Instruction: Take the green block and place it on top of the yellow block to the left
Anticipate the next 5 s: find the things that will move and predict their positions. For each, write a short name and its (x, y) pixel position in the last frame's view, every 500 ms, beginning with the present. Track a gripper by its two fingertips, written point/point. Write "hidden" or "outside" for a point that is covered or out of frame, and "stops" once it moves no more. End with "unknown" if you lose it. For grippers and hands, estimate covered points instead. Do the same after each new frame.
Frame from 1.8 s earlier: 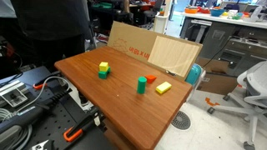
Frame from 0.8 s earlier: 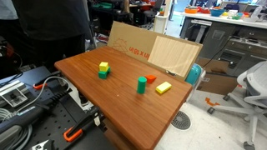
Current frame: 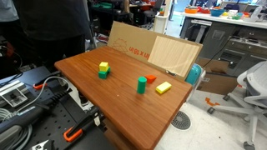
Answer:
green cylinder block: (142, 85) (142, 85) (142, 85) (142, 85) (142, 85) (142, 85) (142, 85) (142, 85) (142, 85) (141, 85) (138, 76)
gripper: outside outside outside outside (67, 29)/(51, 16) (100, 59)/(86, 46) (127, 70)/(114, 60) (140, 76)/(129, 66) (145, 85)/(133, 74) (143, 87)/(133, 79) (141, 87)/(137, 83)

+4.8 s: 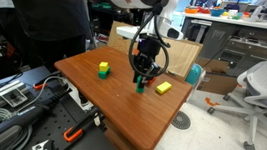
green cylinder block: (141, 85) (134, 64) (128, 44) (120, 28) (105, 34) (92, 40) (95, 47) (101, 51) (103, 55) (105, 56) (105, 54)
gripper: (141, 88)/(135, 83) (142, 85)/(138, 81) (139, 55)/(134, 53) (117, 26)/(111, 25) (96, 29)/(90, 27) (93, 43)/(87, 40) (96, 49)/(91, 46) (102, 54)/(97, 51) (103, 59)/(99, 56) (105, 58)/(100, 56) (106, 56)/(101, 54)

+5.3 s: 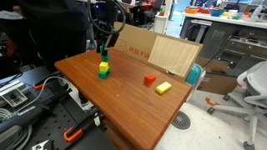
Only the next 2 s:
gripper: (104, 55)/(100, 53) (103, 56)/(99, 53) (102, 60)/(98, 57) (105, 60)/(96, 54) (114, 52)/(100, 45)

